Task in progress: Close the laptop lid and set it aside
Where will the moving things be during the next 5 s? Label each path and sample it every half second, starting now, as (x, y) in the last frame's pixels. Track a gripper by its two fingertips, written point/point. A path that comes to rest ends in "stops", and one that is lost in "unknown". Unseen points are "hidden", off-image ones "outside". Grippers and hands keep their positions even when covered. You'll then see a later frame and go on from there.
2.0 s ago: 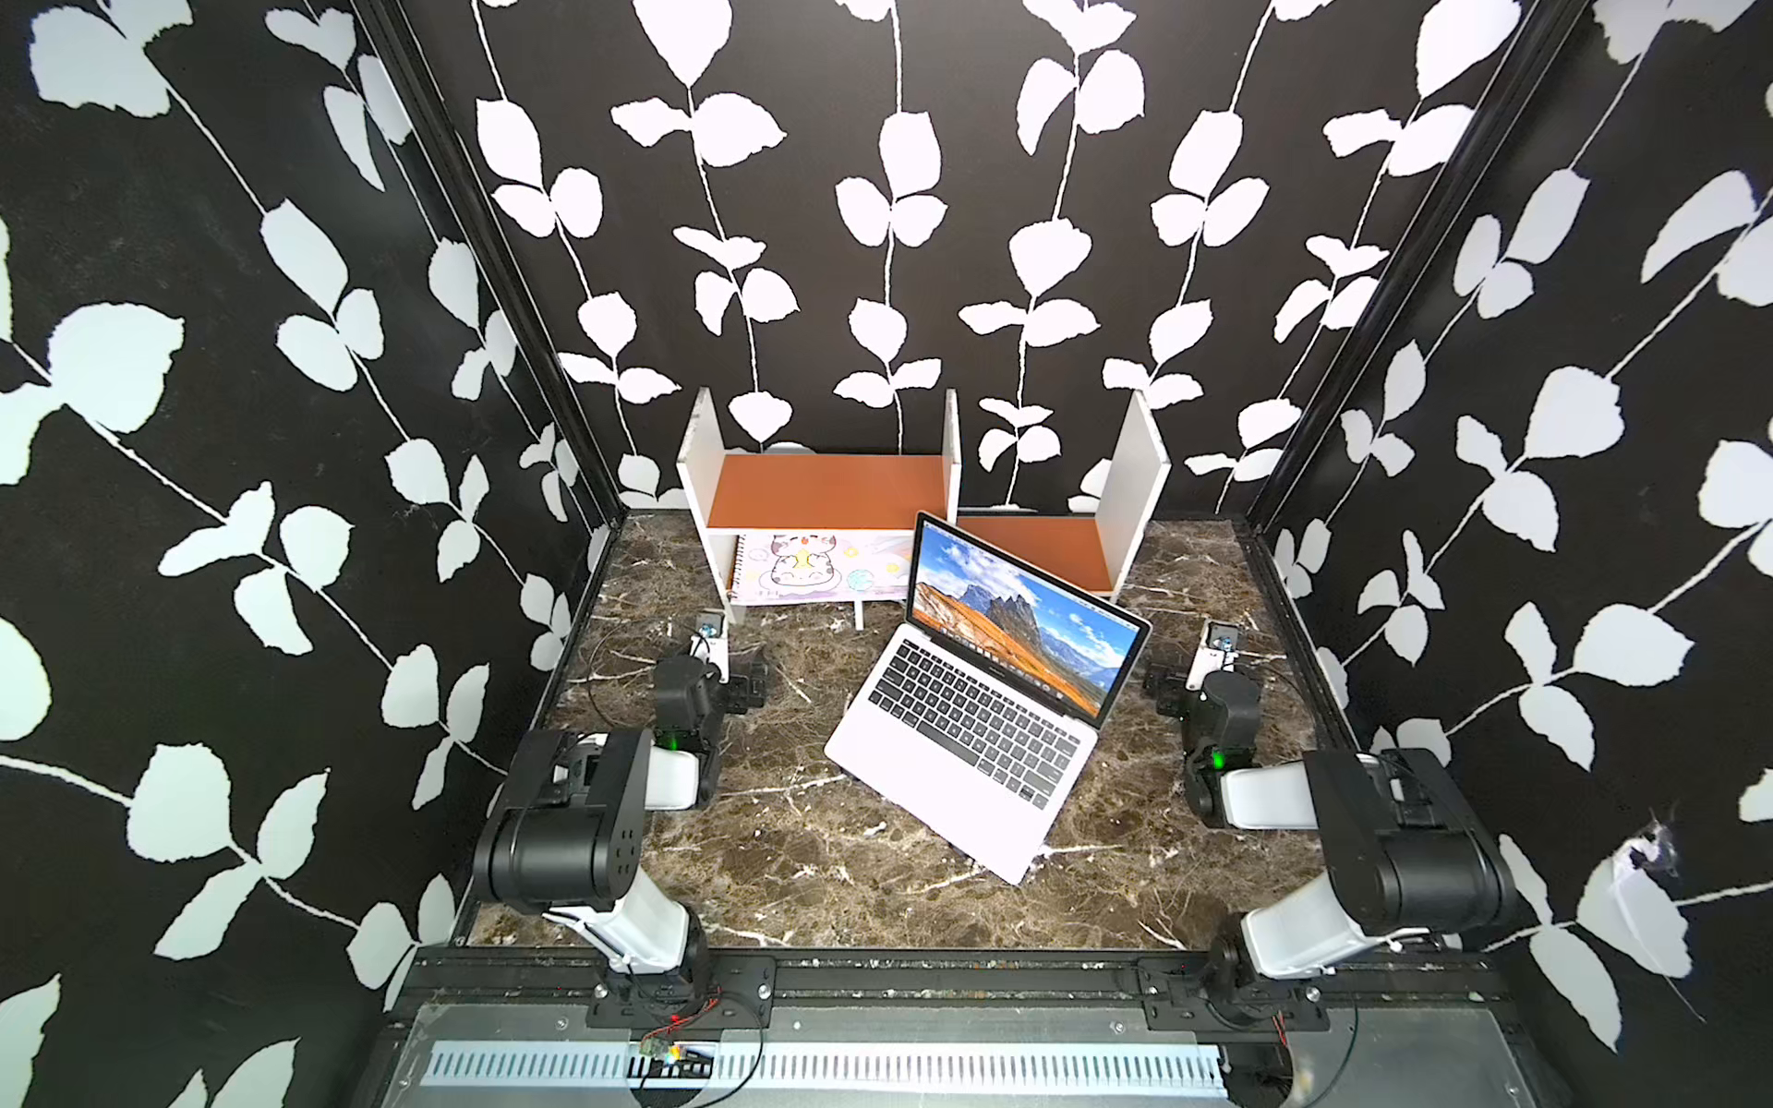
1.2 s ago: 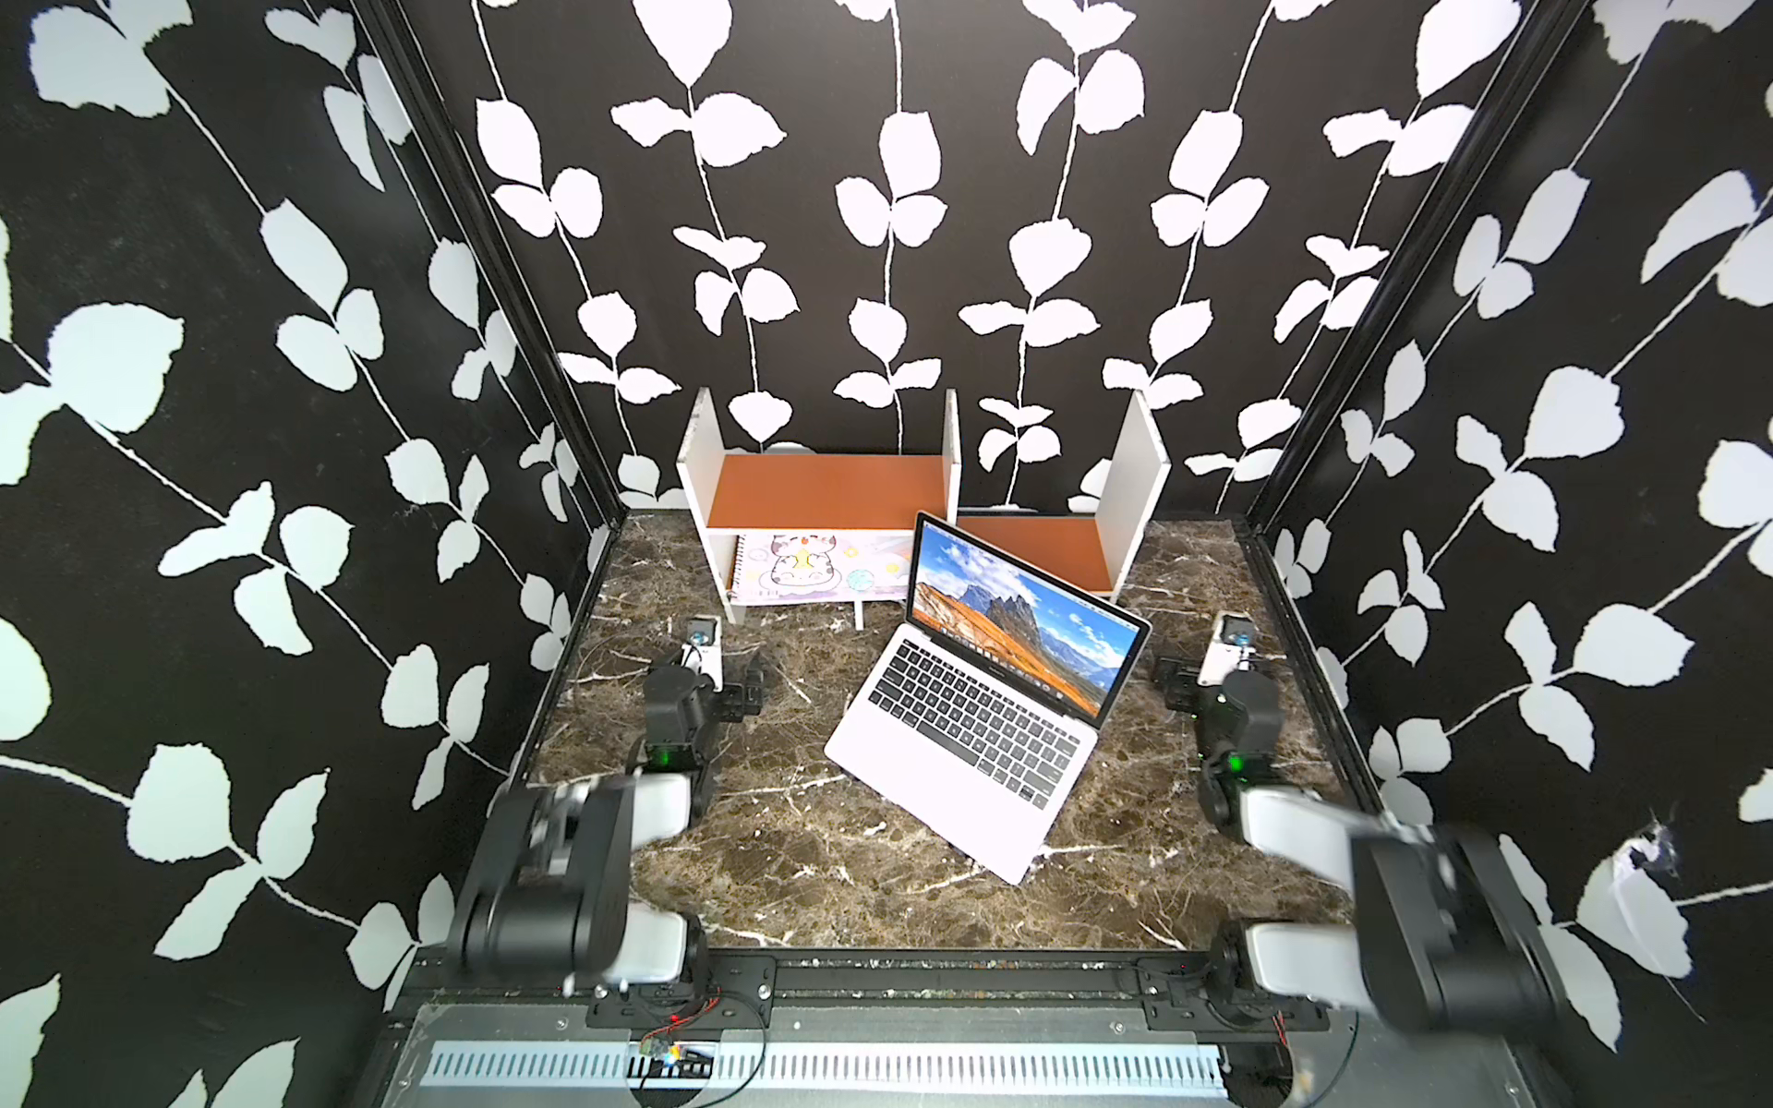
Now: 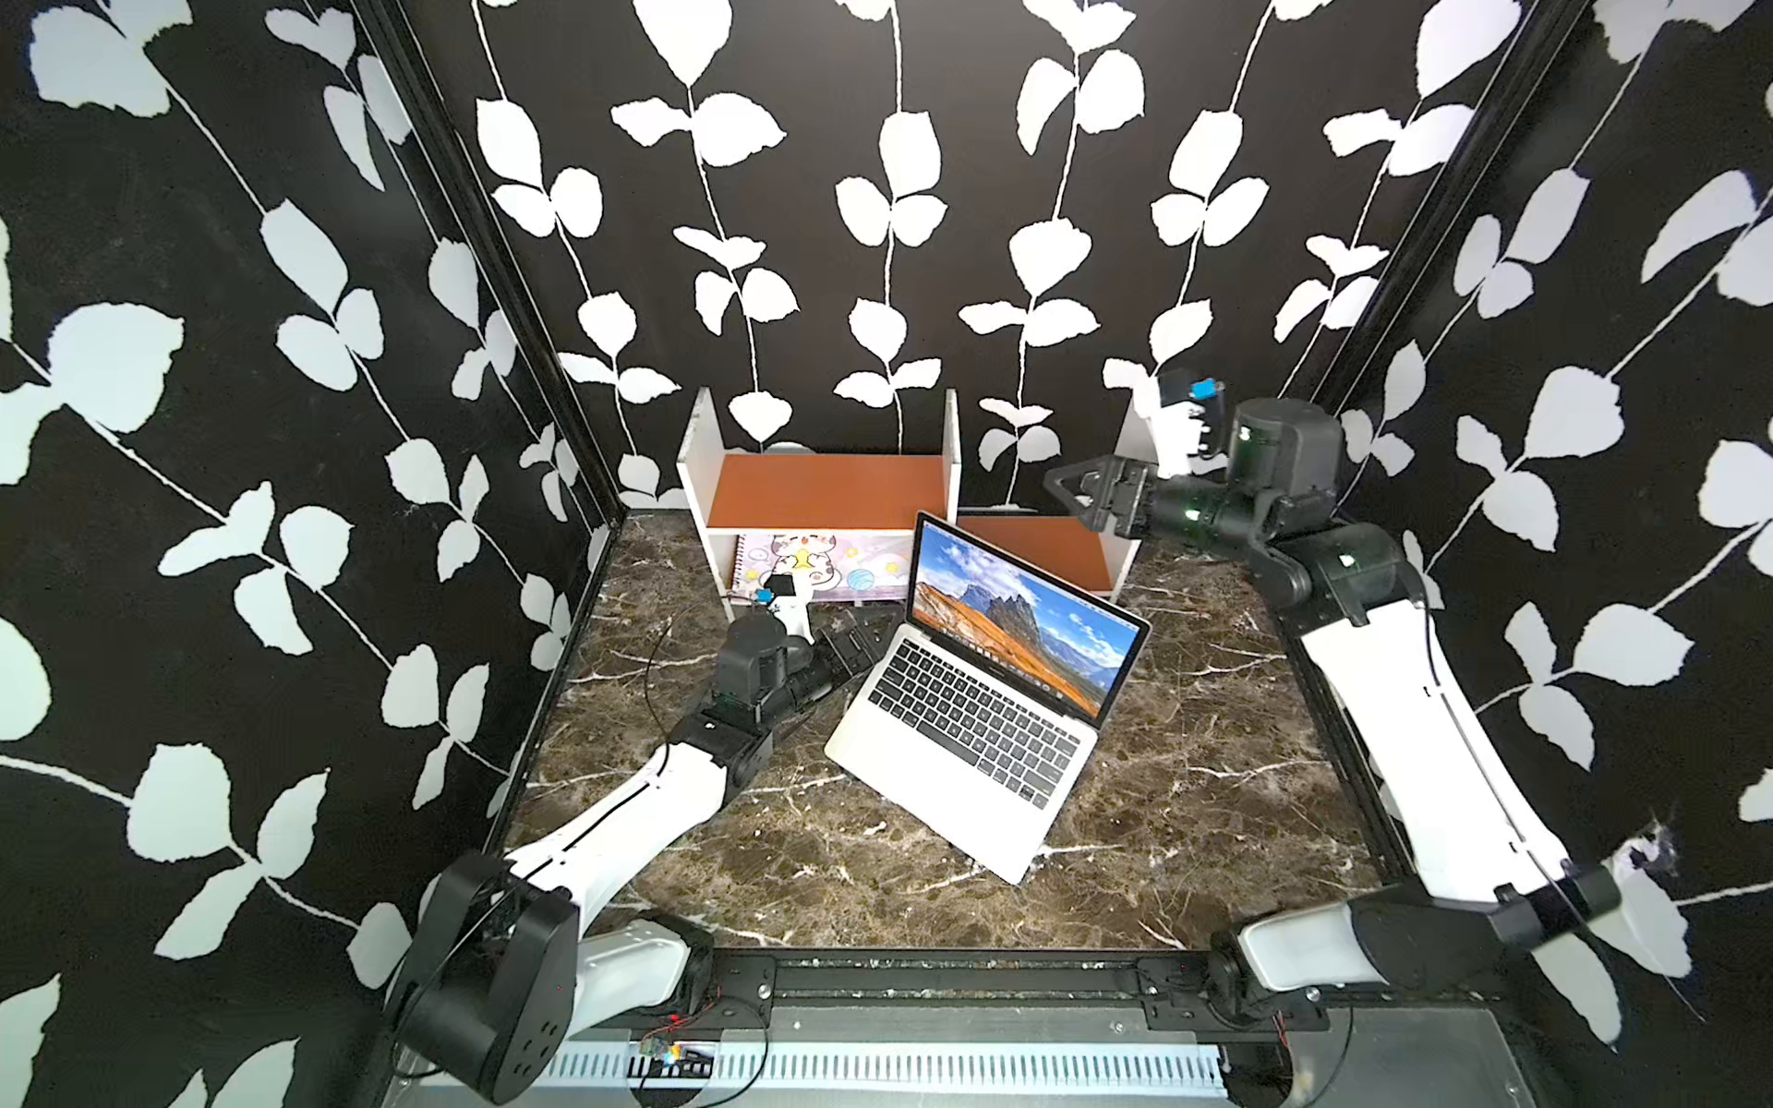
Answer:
silver laptop: (986, 692) (986, 692) (986, 692) (986, 693) (983, 700) (973, 717) (966, 735) stops
robot's left gripper: (862, 643)/(897, 615) (871, 628)/(905, 602) (872, 626)/(906, 602) (873, 624)/(906, 600) (872, 622)/(906, 598) (829, 575)/(873, 552) (783, 591)/(834, 558) (761, 602)/(813, 566) (765, 608)/(817, 573) (831, 592)/(866, 568) (894, 619)/(907, 610)
robot's right gripper: (1048, 478)/(1082, 483) (992, 527)/(1022, 524) (994, 539)/(1017, 536) (992, 556)/(1011, 553) (988, 571)/(1002, 569) (969, 613)/(983, 606) (934, 656)/(948, 643) (927, 698)/(939, 684) (910, 726)/(942, 687) (972, 694)/(1007, 668) (968, 677)/(973, 681)

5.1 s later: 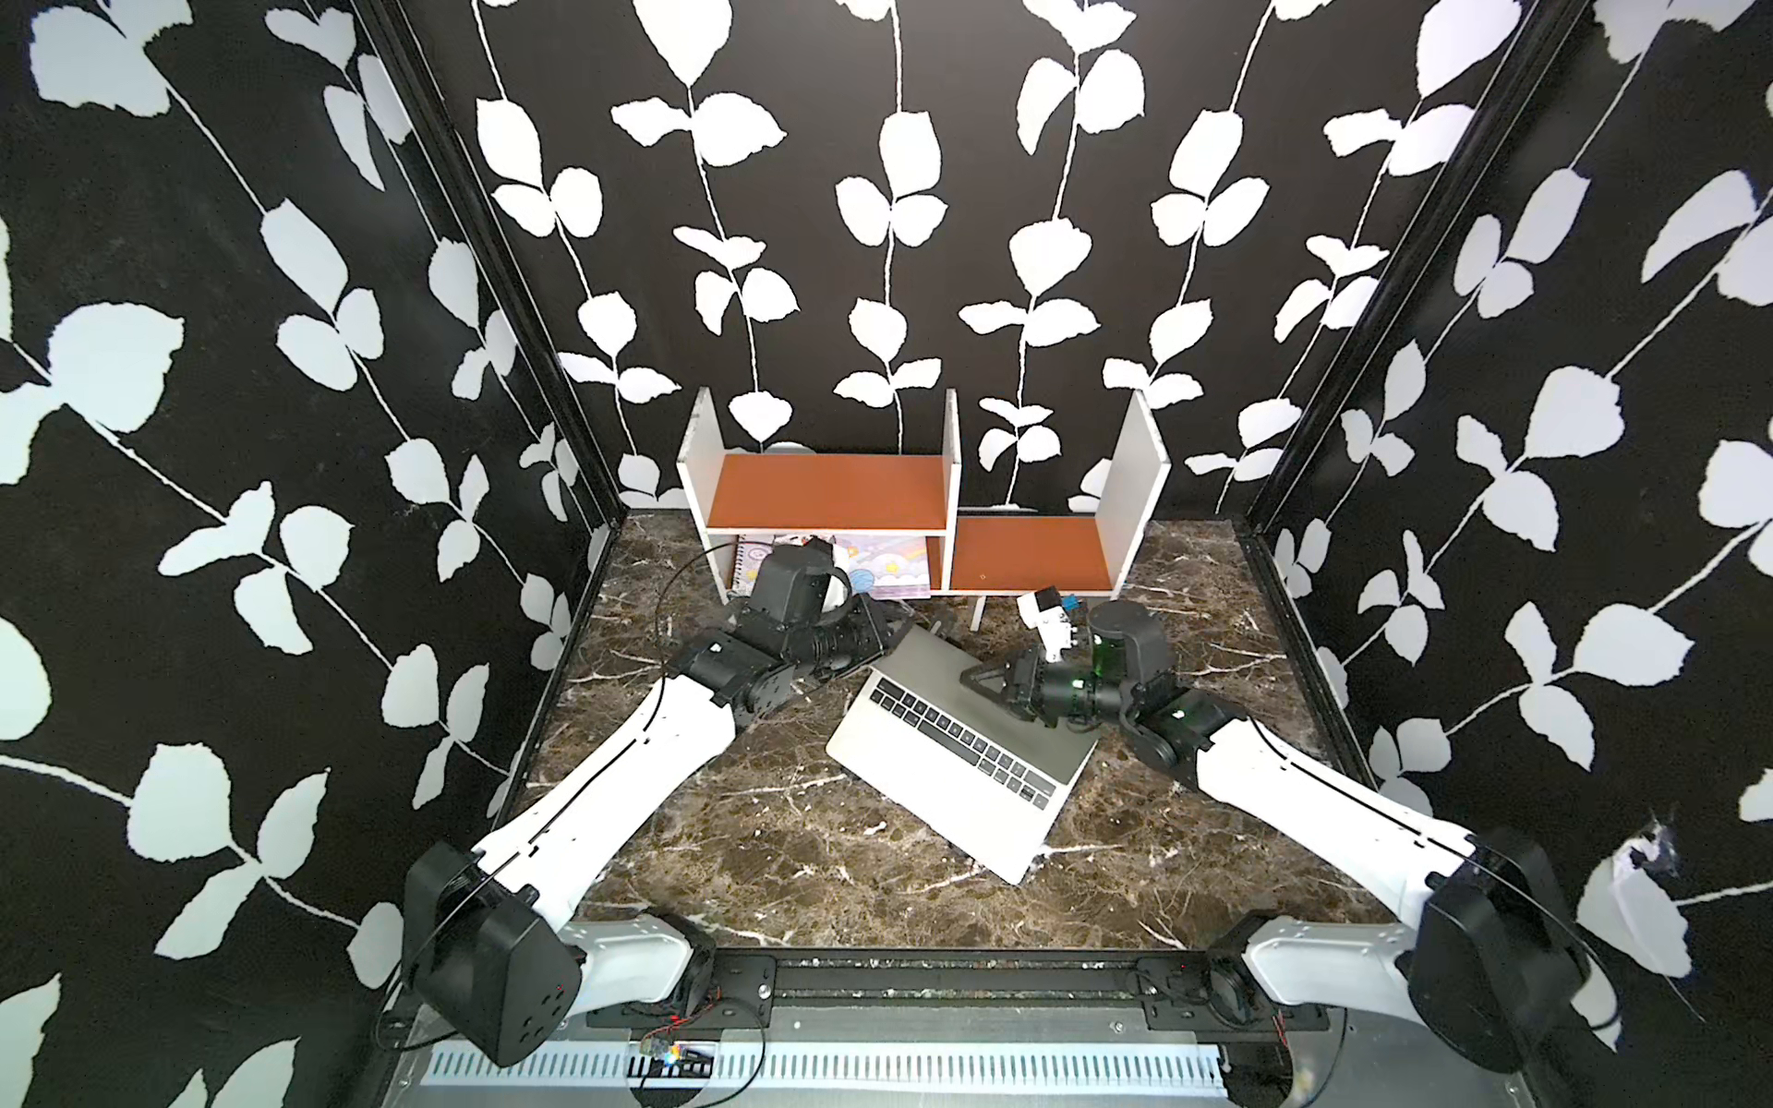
silver laptop: (964, 748) (964, 748) (964, 748) (964, 748) (964, 748) (963, 748) (959, 748) (964, 742) (967, 711) (958, 676) (930, 611)
robot's left gripper: (894, 633)/(907, 626) (877, 685)/(888, 680) (877, 705)/(888, 701) (878, 722)/(890, 719) (868, 708)/(899, 703) (816, 687)/(862, 667) (828, 690)/(867, 664) (823, 685)/(862, 660) (798, 674)/(839, 648) (719, 640)/(746, 615) (772, 651)/(776, 625)
robot's right gripper: (961, 678)/(965, 682) (948, 705)/(952, 709) (950, 717)/(954, 721) (1010, 686)/(1019, 691) (1105, 731)/(1125, 751) (1066, 754)/(1082, 776) (1046, 747)/(1052, 755) (1056, 737)/(1059, 741) (1064, 690)/(1065, 697) (1074, 671)/(1073, 678) (1067, 578)/(1063, 585)

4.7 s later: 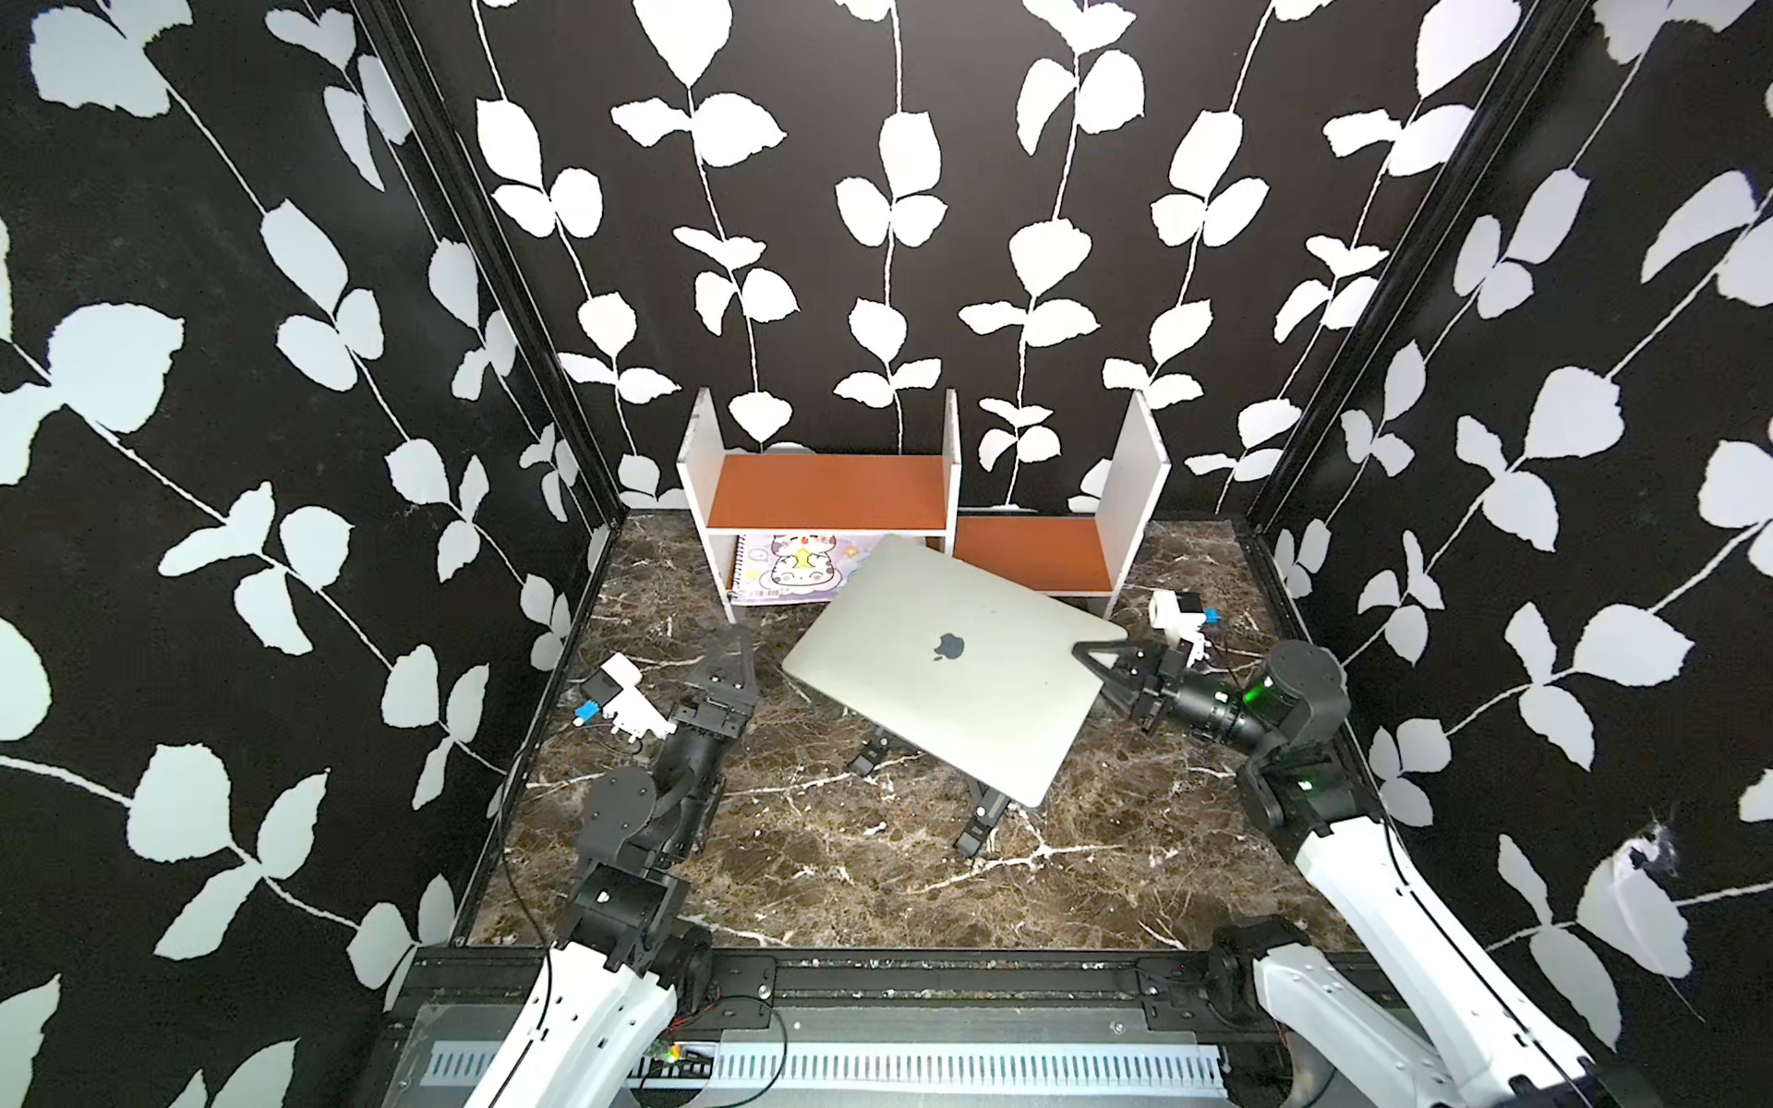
silver laptop: (953, 665) (915, 576) (897, 498) (902, 480) (904, 477) (884, 490) (884, 478) (848, 455) (800, 430) (805, 436) (818, 453)
robot's left gripper: (732, 656)/(748, 630) (800, 619)/(800, 596) (826, 563)/(822, 550) (814, 569)/(807, 565) (821, 543)/(819, 535) (827, 516)/(825, 513) (826, 509)/(825, 507) (768, 496)/(766, 494) (763, 470)/(762, 467) (784, 477)/(783, 474) (799, 491)/(799, 487)
robot's right gripper: (1075, 647)/(1073, 654) (1048, 554)/(1044, 561) (1044, 500)/(1039, 506) (1046, 482)/(1041, 487) (1040, 484)/(1035, 490) (1018, 488)/(1014, 494) (1022, 473)/(1018, 477) (1069, 470)/(1075, 482) (1107, 490)/(1121, 502) stops

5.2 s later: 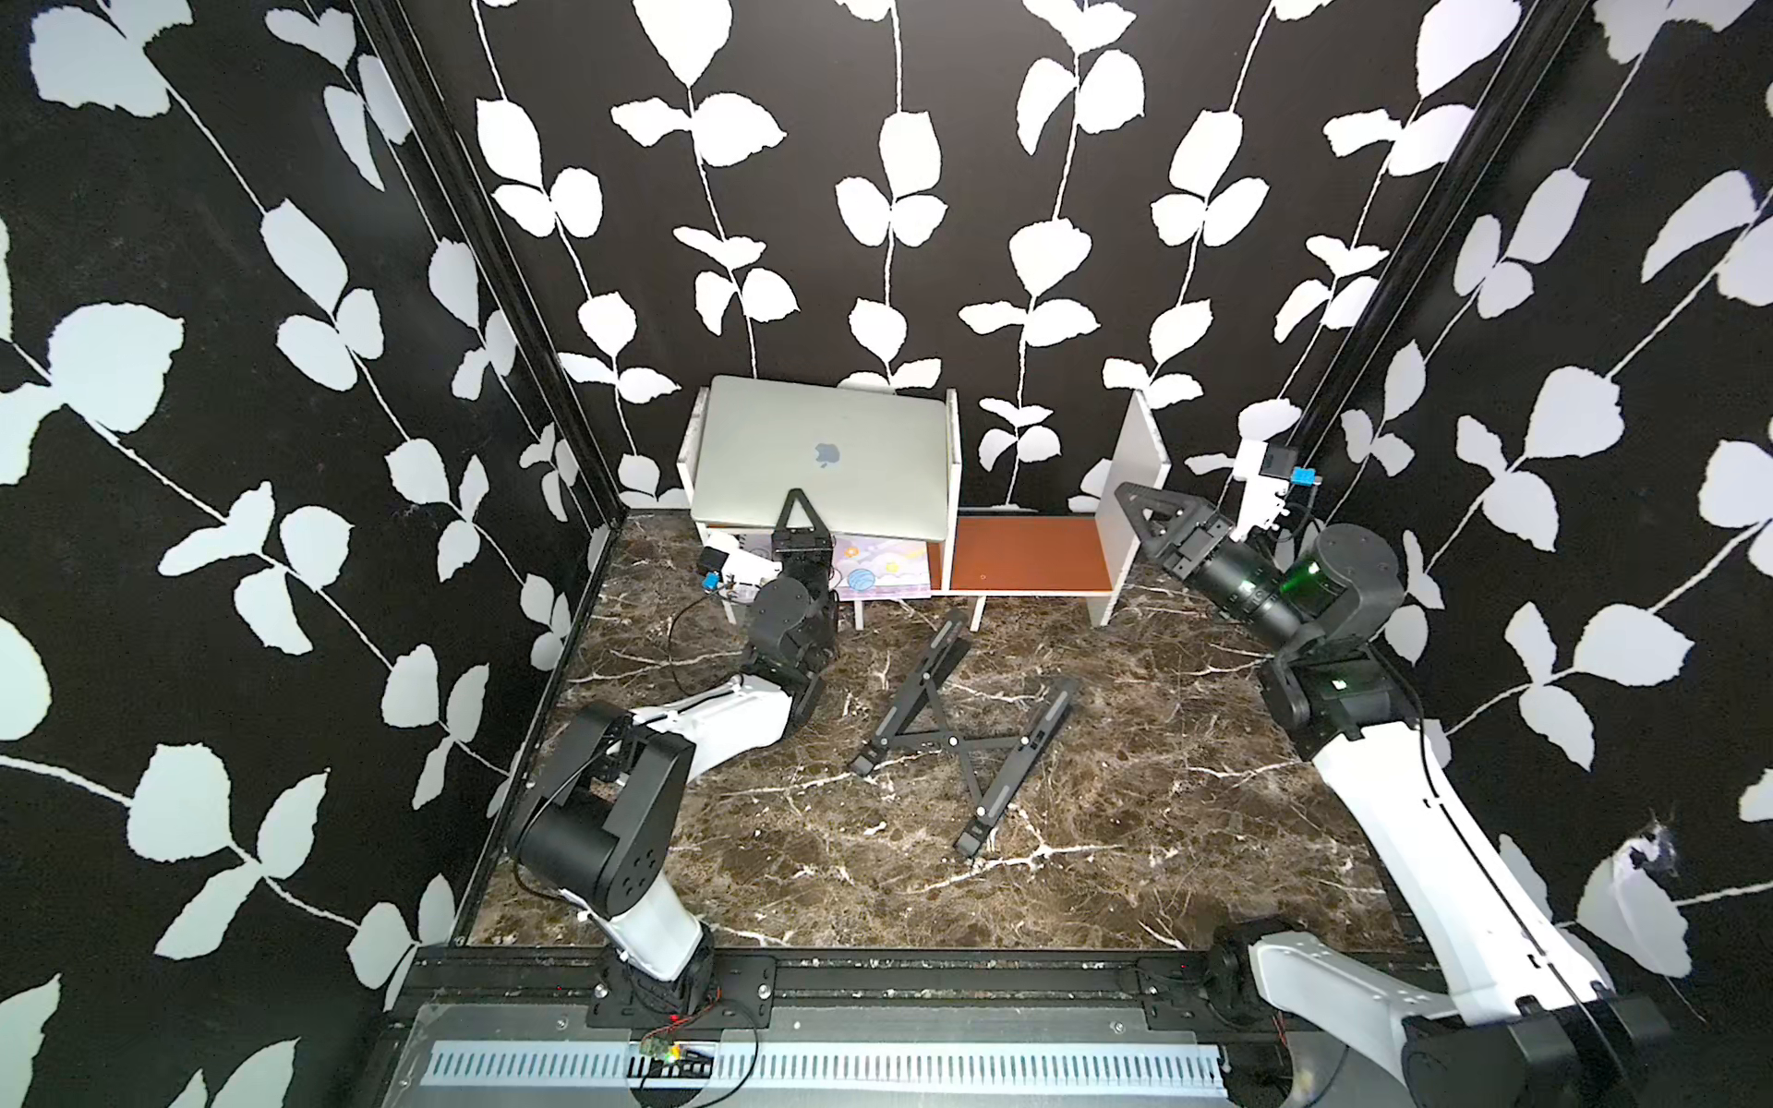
robot's left gripper: (800, 498)/(800, 494) (802, 523)/(801, 519) (800, 527)/(800, 523) (801, 529)/(794, 506) (793, 559)/(778, 514) (775, 619)/(759, 575) (707, 697)/(730, 653) (709, 661)/(788, 664) (701, 678)/(776, 685) (695, 675)/(771, 679) (692, 669)/(769, 672)
robot's right gripper: (1120, 488)/(1131, 501) (1119, 489)/(1131, 503) (1123, 489)/(1134, 502) (1126, 489)/(1136, 502) (1127, 491)/(1136, 504) (1127, 505)/(1136, 518) (1121, 524)/(1132, 536) (1122, 550)/(1146, 557) (1145, 638)/(1208, 642) (1158, 677)/(1230, 689) (1154, 656)/(1224, 665)

